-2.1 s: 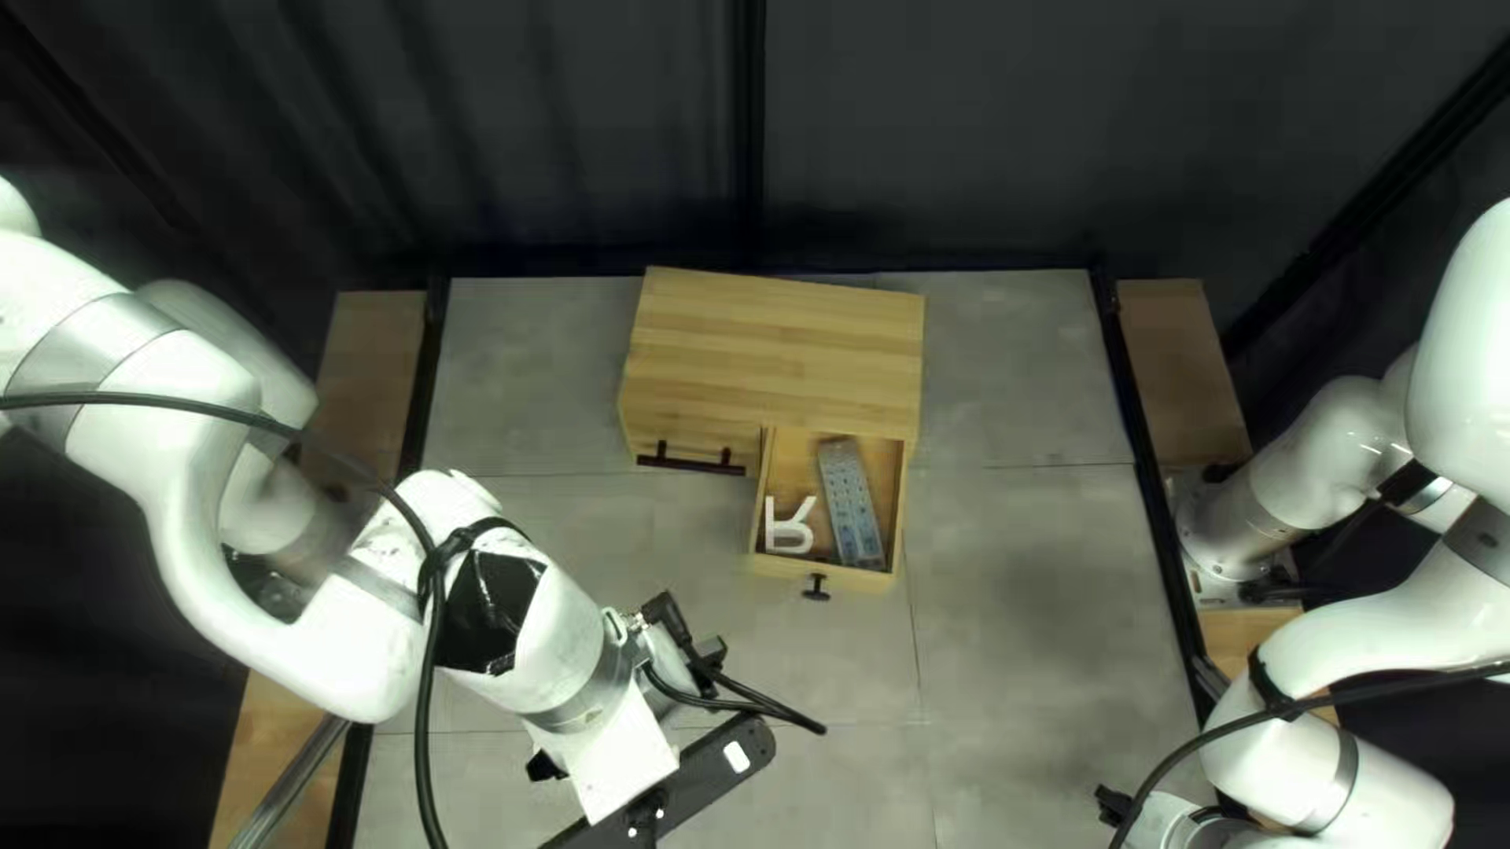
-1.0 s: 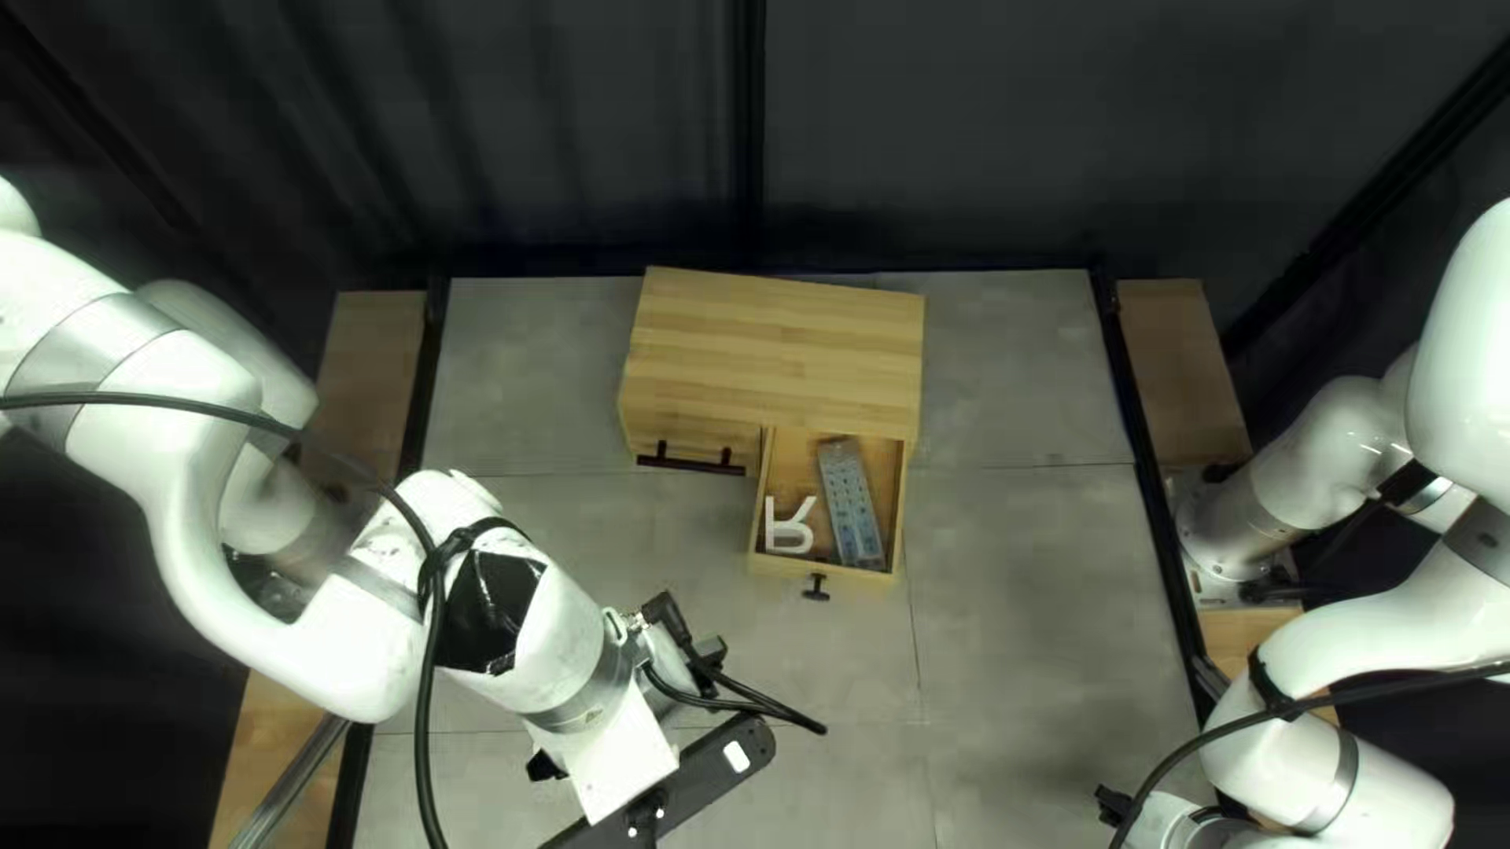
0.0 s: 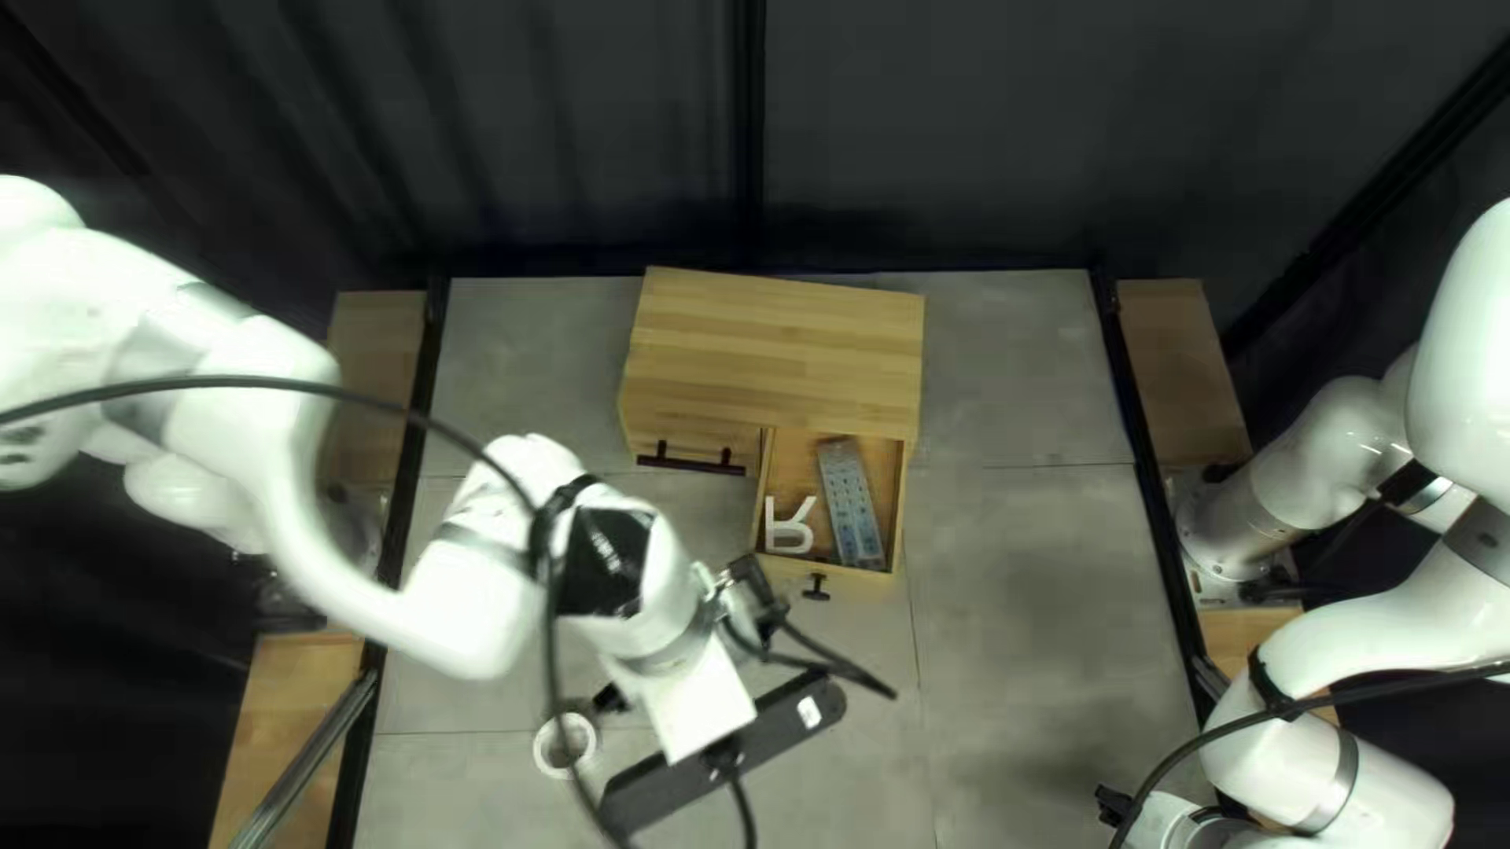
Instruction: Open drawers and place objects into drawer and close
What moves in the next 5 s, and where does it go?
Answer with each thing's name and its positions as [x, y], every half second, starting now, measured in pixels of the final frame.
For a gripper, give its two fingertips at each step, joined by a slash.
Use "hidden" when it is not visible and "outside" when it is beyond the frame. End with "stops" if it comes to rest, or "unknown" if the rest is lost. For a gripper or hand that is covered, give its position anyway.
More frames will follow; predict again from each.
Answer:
left gripper: [670, 672]/[750, 625] [702, 597]/[784, 557] [708, 580]/[795, 549] [734, 520]/[823, 512] [759, 488]/[846, 490] [778, 490]/[863, 489] [786, 494]/[871, 495] [788, 497]/[871, 499] stops

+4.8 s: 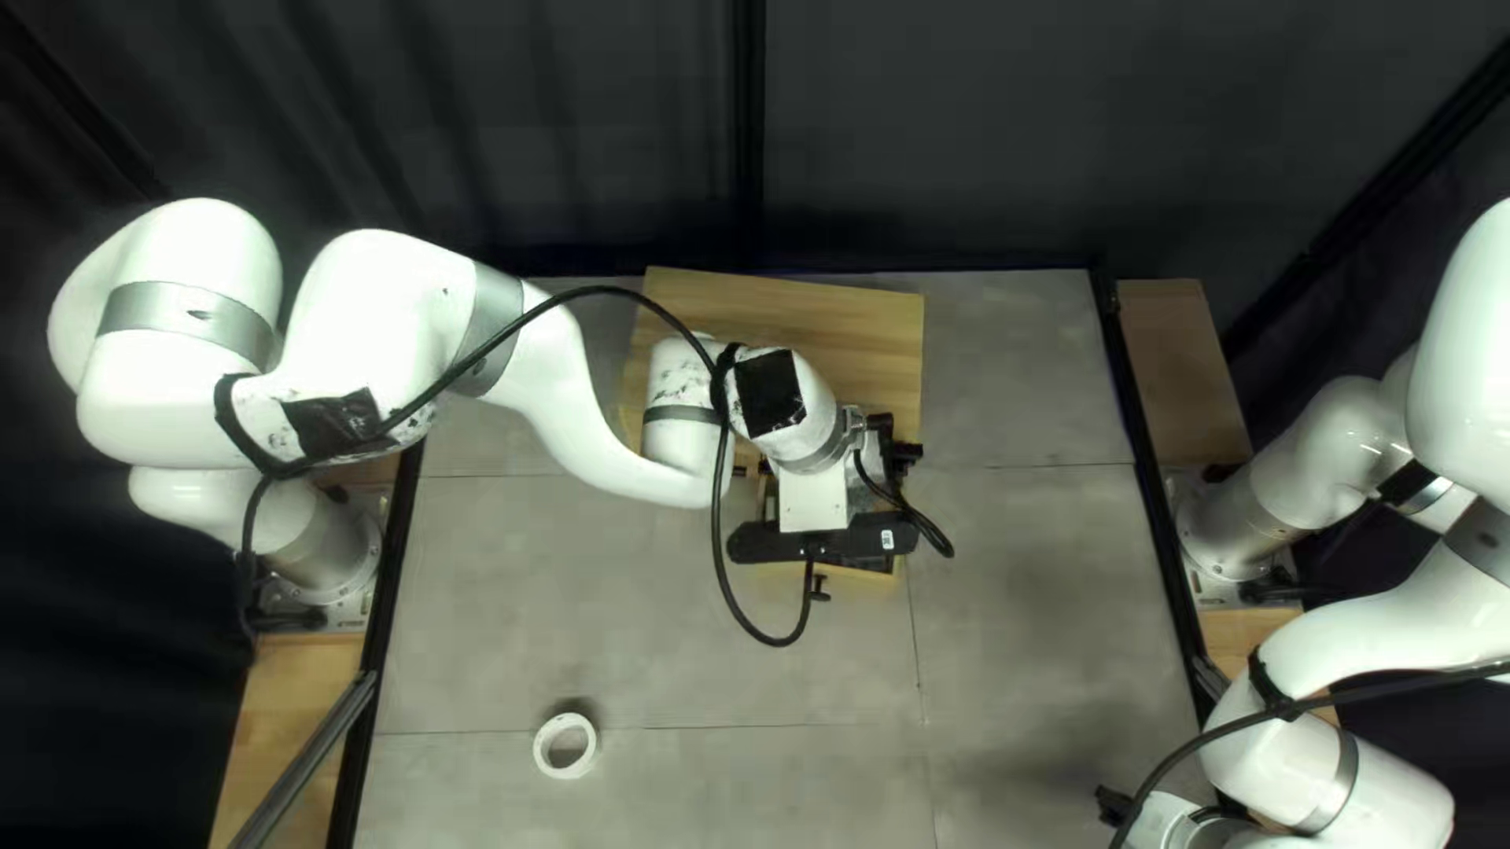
left gripper: [790, 509]/[873, 502] [791, 504]/[874, 496] [792, 499]/[875, 490] [794, 502]/[877, 493] [796, 507]/[879, 499] [793, 510]/[877, 503] [784, 512]/[871, 504] [770, 519]/[861, 509] [705, 595]/[799, 586] [689, 625]/[784, 616] [644, 667]/[735, 650]

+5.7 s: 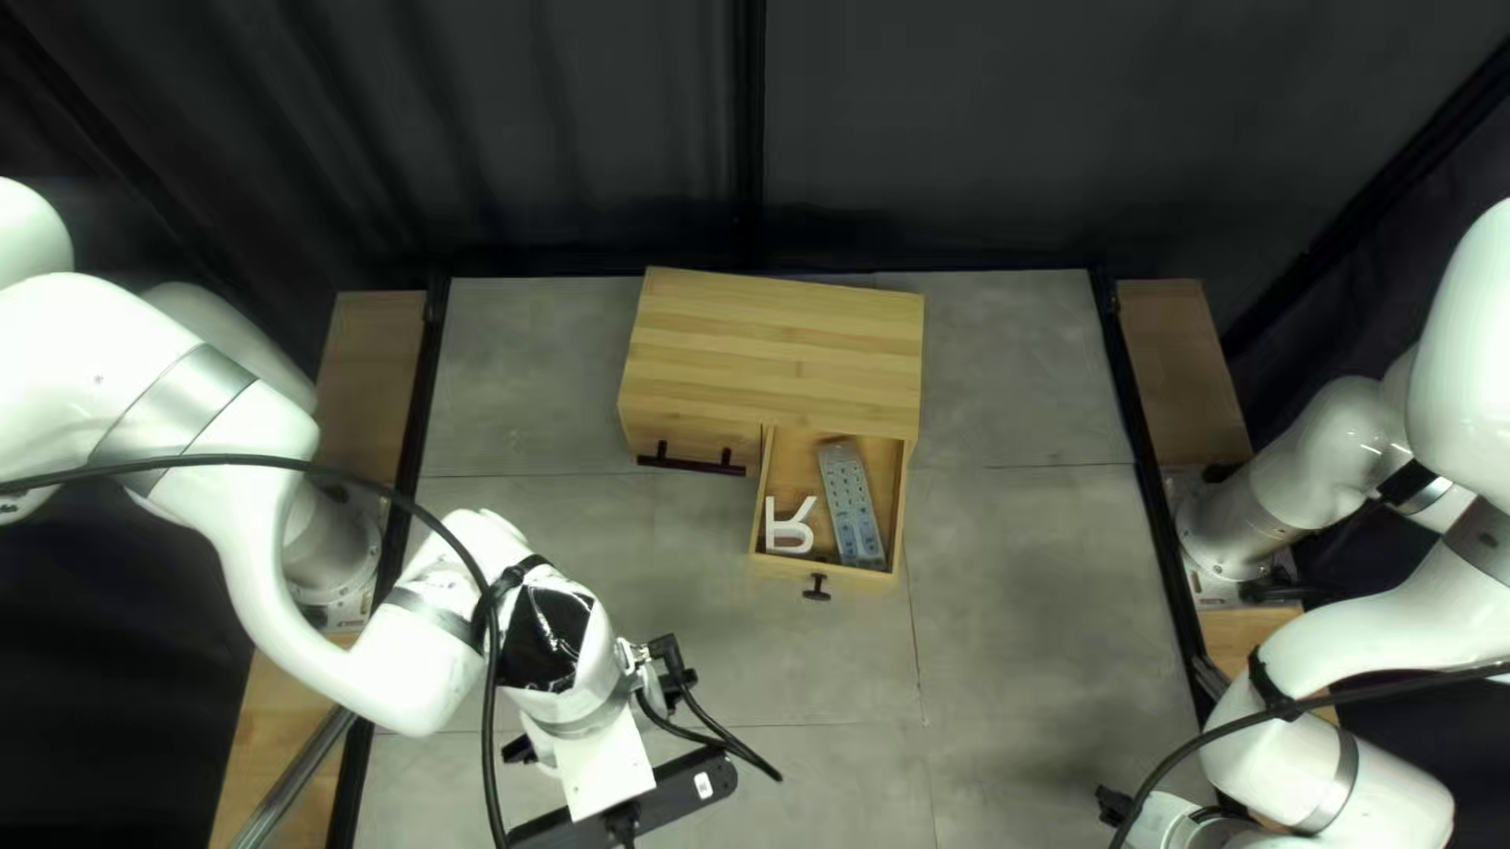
left gripper: [576, 729]/[661, 700] [564, 736]/[647, 705] [573, 731]/[653, 696] [573, 731]/[654, 696] [573, 731]/[654, 696] [571, 734]/[650, 697] [564, 741]/[640, 701] [557, 748]/[630, 705] [550, 758]/[619, 713] [544, 772]/[607, 726] [540, 764]/[592, 727]

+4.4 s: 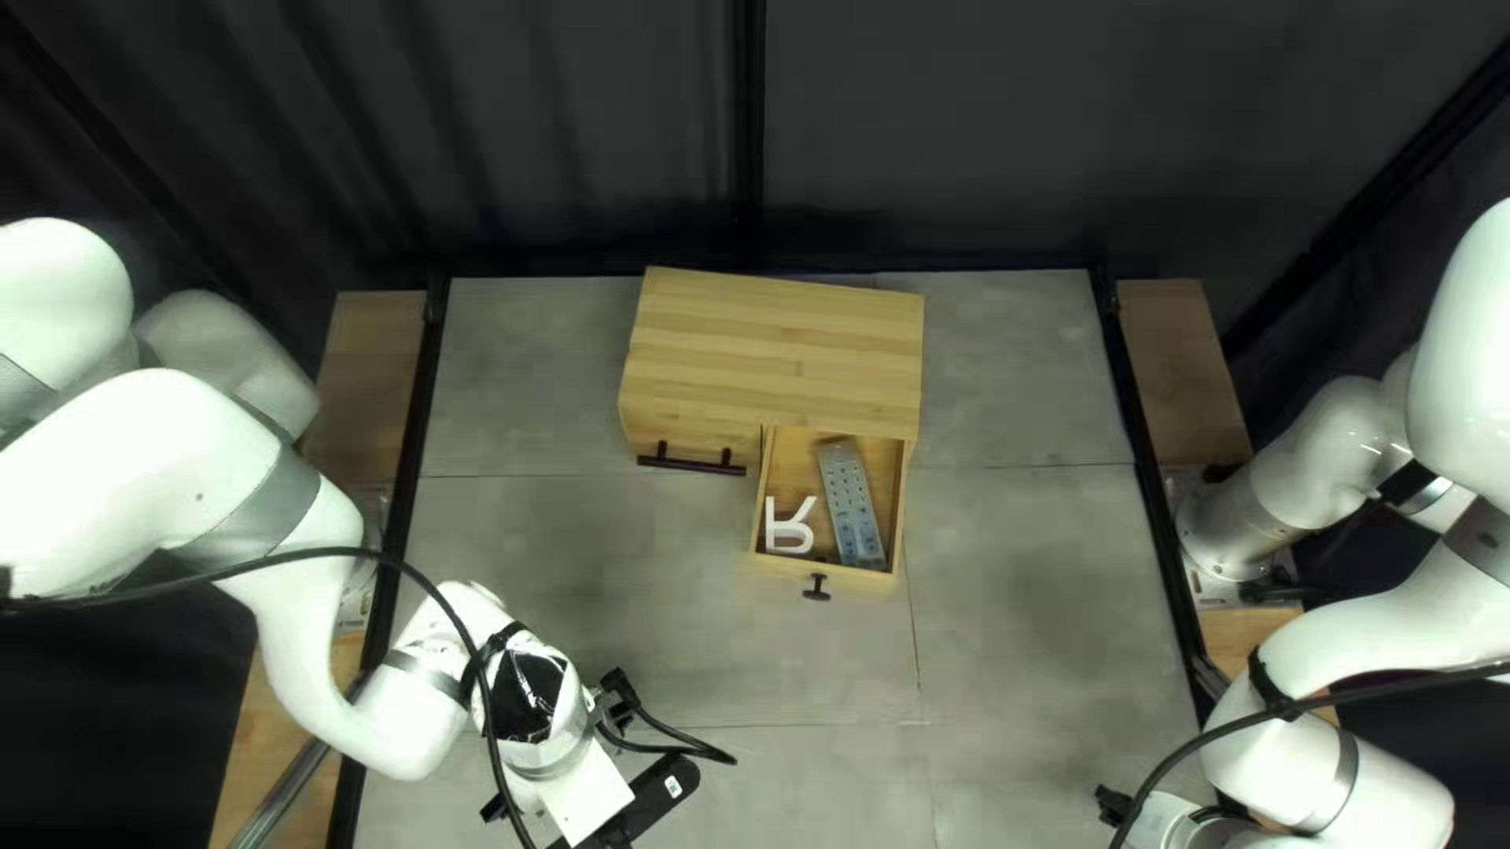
left gripper: [545, 774]/[609, 726] [540, 764]/[593, 726] [540, 762]/[588, 729] [546, 749]/[593, 712] [587, 678]/[635, 641] [669, 583]/[724, 547] [716, 545]/[773, 513] [744, 529]/[802, 502] [772, 513]/[831, 491] [768, 507]/[828, 488] [730, 439]/[790, 415]

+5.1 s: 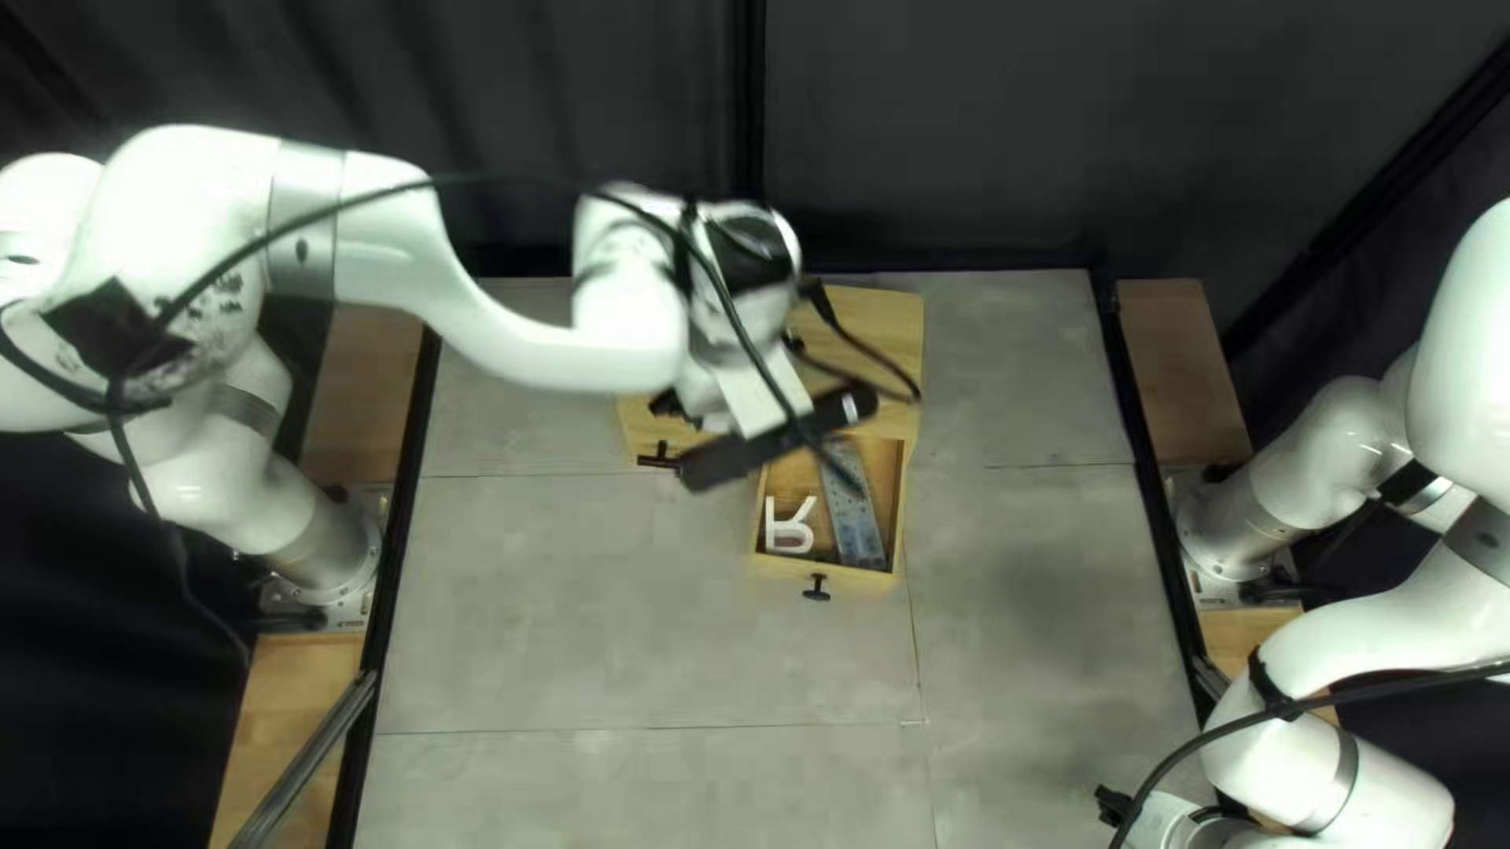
left gripper: [713, 406]/[771, 380] [717, 375]/[772, 344] [701, 377]/[776, 335] [662, 430]/[742, 381] [624, 692]/[710, 661] [593, 768]/[682, 749] stops
right gripper: outside outside outside outside outside outside outside [1000, 696]/[1092, 719] [939, 645]/[1031, 666] [884, 597]/[976, 610] [881, 588]/[973, 586]

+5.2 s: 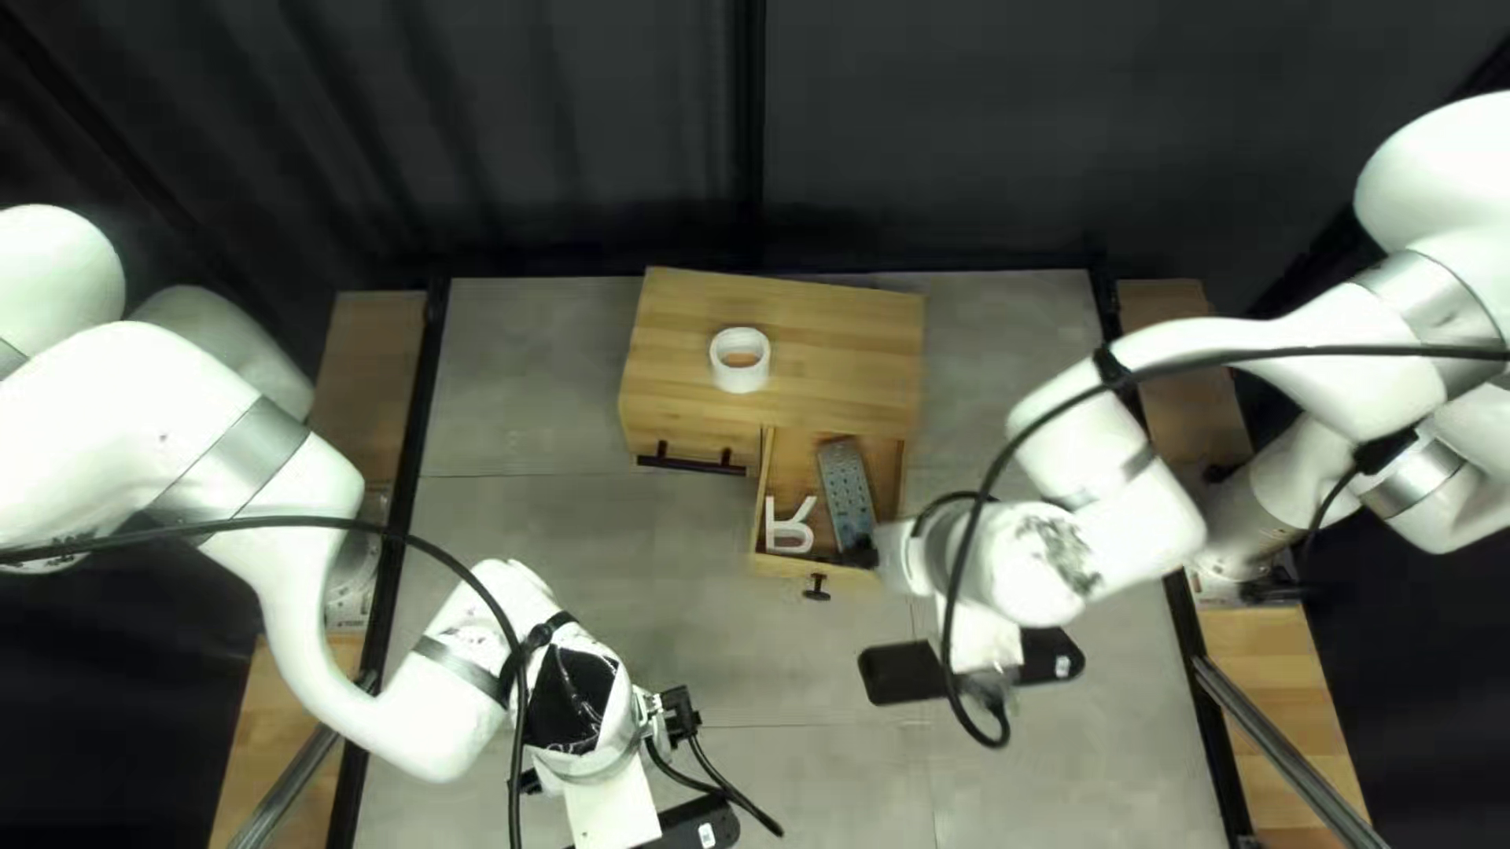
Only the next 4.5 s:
right gripper: [880, 585]/[972, 578] [836, 536]/[923, 522] [808, 520]/[892, 507] [802, 515]/[882, 503] [804, 506]/[882, 498] [803, 501]/[880, 494] [806, 500]/[876, 493] [817, 500]/[872, 494] [827, 499]/[869, 494] [830, 489]/[874, 484]

